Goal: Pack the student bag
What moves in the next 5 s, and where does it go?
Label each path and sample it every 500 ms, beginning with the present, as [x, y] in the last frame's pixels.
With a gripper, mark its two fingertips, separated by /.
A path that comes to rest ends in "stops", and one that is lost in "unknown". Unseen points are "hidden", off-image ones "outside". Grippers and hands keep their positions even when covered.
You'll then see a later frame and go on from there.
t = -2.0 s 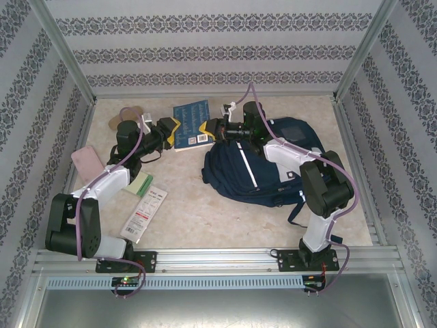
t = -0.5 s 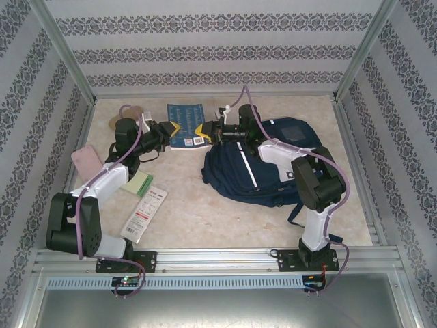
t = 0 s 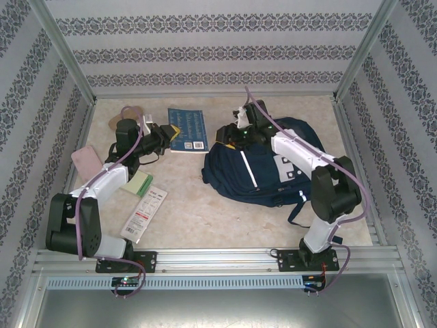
blue book: [188, 131] [187, 133] [206, 138] [225, 144] [240, 148] hidden hidden hidden hidden hidden hidden
navy backpack: [264, 163] [264, 163] [263, 158] [263, 153] [262, 150] [259, 150] [257, 151] [255, 153] [253, 160] [255, 160] [263, 162]
robot's left gripper: [178, 132]/[178, 130] [178, 134]/[178, 133] [178, 139]/[179, 137] [198, 149]/[198, 148] [237, 145]/[238, 144] [265, 153]/[266, 153] [257, 159]/[269, 154] [218, 159]/[233, 152] [182, 160]/[201, 151] [140, 176]/[157, 162] [129, 192]/[145, 176]
robot's right gripper: [216, 140]/[223, 144] [231, 170]/[242, 167] [237, 167]/[237, 166] [251, 129]/[251, 129] [251, 124]/[252, 124] [253, 119]/[254, 120] [257, 118]/[257, 118] [250, 125]/[250, 125] [233, 138]/[234, 138] [236, 136]/[238, 135] [224, 137]/[236, 136]

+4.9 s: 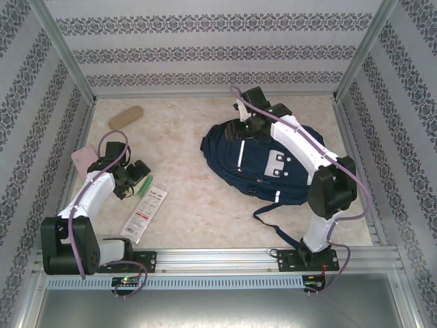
green notebook: [134, 180] [133, 180] [133, 175] [134, 168] [141, 166] [165, 161] [165, 161] [164, 162] [162, 161] stops
robot's left gripper: [129, 190]/[145, 174] [135, 194]/[151, 179] [161, 172]/[178, 159] [140, 158]/[151, 149] [135, 165]/[142, 158] [161, 160]/[170, 153] [145, 167]/[154, 161] [147, 169]/[152, 166] stops
robot's right gripper: [230, 135]/[242, 134] [203, 150]/[215, 148] [199, 154]/[211, 152] [190, 153]/[202, 153] [179, 159]/[190, 158] [182, 155]/[193, 156] [181, 156]/[190, 157] [178, 158]/[188, 159] [172, 160]/[180, 161] stops

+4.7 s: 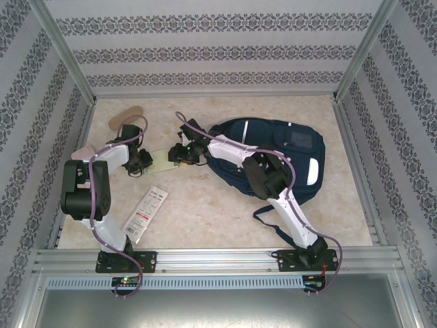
robot's left gripper: [143, 168]/[148, 165] [148, 166]/[151, 164] [153, 164]/[158, 161] [143, 165]/[153, 159] [136, 163]/[149, 155] [144, 164]/[150, 160] [144, 163]/[148, 159] [141, 161]/[146, 157] [141, 160]/[147, 157] [147, 159]/[152, 155] [148, 161]/[158, 154]
robot's right gripper: [171, 161]/[179, 162] [172, 158]/[179, 161] [174, 154]/[178, 157] [174, 158]/[180, 161] [174, 160]/[180, 163] [175, 159]/[182, 161] [171, 156]/[178, 159] [168, 150]/[172, 154] [169, 153]/[174, 157] [171, 151]/[175, 154] [177, 156]/[185, 158]

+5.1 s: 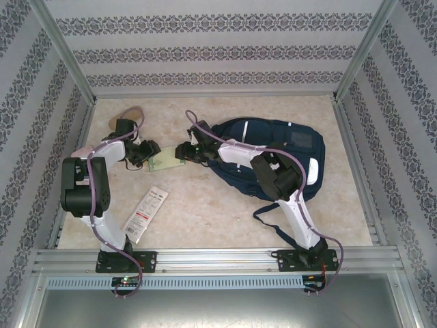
green notebook: [166, 158] [167, 157] [167, 157] [166, 155] [172, 144] [184, 128] [196, 112] [197, 111] [192, 119] [187, 128] hidden
robot's left gripper: [148, 160]/[158, 153] [150, 164]/[159, 157] [151, 163]/[158, 159] [151, 161]/[157, 157] [154, 162]/[163, 155] [168, 136]/[175, 120] [193, 115]/[194, 104] [192, 109]/[192, 106] [176, 119]/[177, 117] [175, 129]/[177, 127] [177, 132]/[178, 130]
robot's right gripper: [177, 156]/[186, 158] [177, 148]/[187, 149] [175, 153]/[185, 153] [167, 146]/[172, 150] [175, 149]/[177, 151] [193, 118]/[195, 120] [202, 105]/[204, 108] [202, 107]/[208, 114] [224, 137]/[236, 140] [222, 148]/[231, 147] [230, 141]/[230, 141]

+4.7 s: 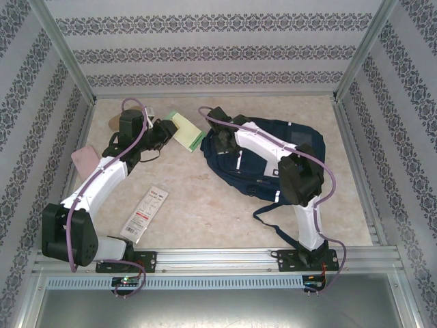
navy backpack: [266, 161] [253, 155] [240, 149] [234, 147] stops
robot's left gripper: [176, 129]/[177, 127] [179, 134]/[181, 133] [209, 147]/[210, 145] [232, 138]/[233, 136] [245, 142]/[248, 140] [225, 147]/[240, 138] [160, 149]/[179, 137] [100, 169]/[119, 153] [86, 182]/[105, 166] [83, 184]/[103, 169] [83, 185]/[102, 169]
robot's right gripper: [229, 148]/[230, 148] [232, 130]/[233, 130] [235, 118]/[235, 118] [235, 119]/[235, 119] [235, 118]/[236, 118] [240, 119]/[241, 118] [235, 124]/[235, 124] [228, 126]/[229, 126] stops

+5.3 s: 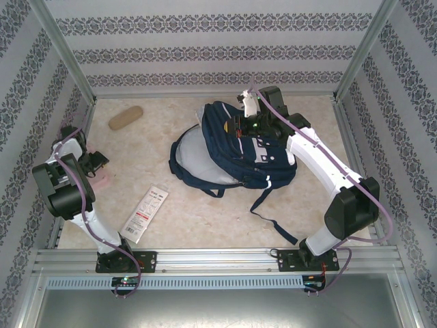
pink pencil case: [92, 168] [113, 163] [126, 160] [125, 160] [128, 157] [149, 145] [199, 144] [215, 151] [219, 153] stops
robot's left gripper: [85, 183]/[103, 167] [105, 174]/[124, 162] [116, 172]/[137, 162] [116, 172]/[138, 165] [119, 175]/[138, 169] [141, 163]/[161, 157] [193, 161]/[213, 158] [208, 166]/[229, 163] [209, 167]/[231, 163] [181, 157]/[204, 149] [151, 195]/[163, 189]
robot's right gripper: [226, 127]/[227, 127] [224, 128]/[225, 128] [223, 131]/[223, 131] [222, 132]/[223, 132] [222, 131]/[222, 131] [227, 127]/[227, 127] [234, 124]/[235, 124] [236, 124]/[237, 124] [237, 124]/[237, 124] [236, 125]/[236, 126] [226, 132]/[227, 132]

